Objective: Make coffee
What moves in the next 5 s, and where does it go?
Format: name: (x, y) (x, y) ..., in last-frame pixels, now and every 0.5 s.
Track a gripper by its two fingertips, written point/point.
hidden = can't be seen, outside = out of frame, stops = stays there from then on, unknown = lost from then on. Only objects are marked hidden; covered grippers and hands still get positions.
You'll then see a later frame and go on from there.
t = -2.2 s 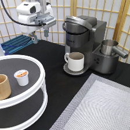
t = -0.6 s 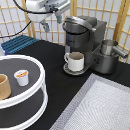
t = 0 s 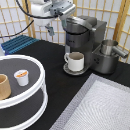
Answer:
coffee machine lid with silver handle: (78, 25) (78, 23) (79, 20) (80, 17) (80, 15) (81, 13) stops

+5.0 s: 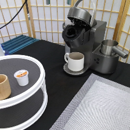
gripper: outside outside outside outside outside outside outside outside/(2, 4) (11, 3)/(5, 12) (13, 6)/(8, 16) (16, 9)/(12, 19)

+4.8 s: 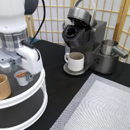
white coffee pod with orange label: (22, 78) (20, 77) (18, 76) (23, 66) (38, 43) (50, 29) (59, 21) (63, 20) (66, 19) (67, 21) (68, 24)
gripper: (15, 8)/(10, 18) (17, 9)/(13, 19) (16, 11)/(14, 17) (13, 3)/(11, 8) outside outside outside outside outside outside outside

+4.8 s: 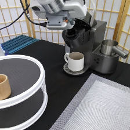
white coffee pod with orange label: (67, 23) (69, 26) (68, 27) (69, 29) (69, 29) (69, 28) (67, 28) (68, 29) (69, 30) (70, 30) (70, 30)
gripper: outside outside outside outside outside/(77, 1) outside outside outside outside/(78, 2) outside/(78, 2) outside/(80, 4)

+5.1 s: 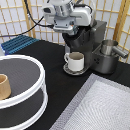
white coffee pod with orange label: (71, 30) (71, 30) (71, 31) (71, 31) (71, 31) (71, 31) (71, 31) (72, 31) (75, 31) (76, 31) hidden
coffee machine lid with silver handle: (81, 13) (81, 13) (81, 13) (81, 13) (81, 13) (81, 13) (81, 13) (81, 13) (80, 17) (79, 20) (78, 22)
gripper: outside/(81, 3) outside/(81, 3) outside/(84, 3) outside outside outside outside outside outside outside outside

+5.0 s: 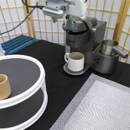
coffee machine lid with silver handle: (78, 22) (78, 22) (78, 22) (78, 22) (78, 23) (78, 24) (78, 26) (78, 27) stops
gripper: outside outside outside outside outside outside outside outside/(79, 9) (74, 5)/(75, 18) (71, 4)/(74, 18) outside/(72, 2)

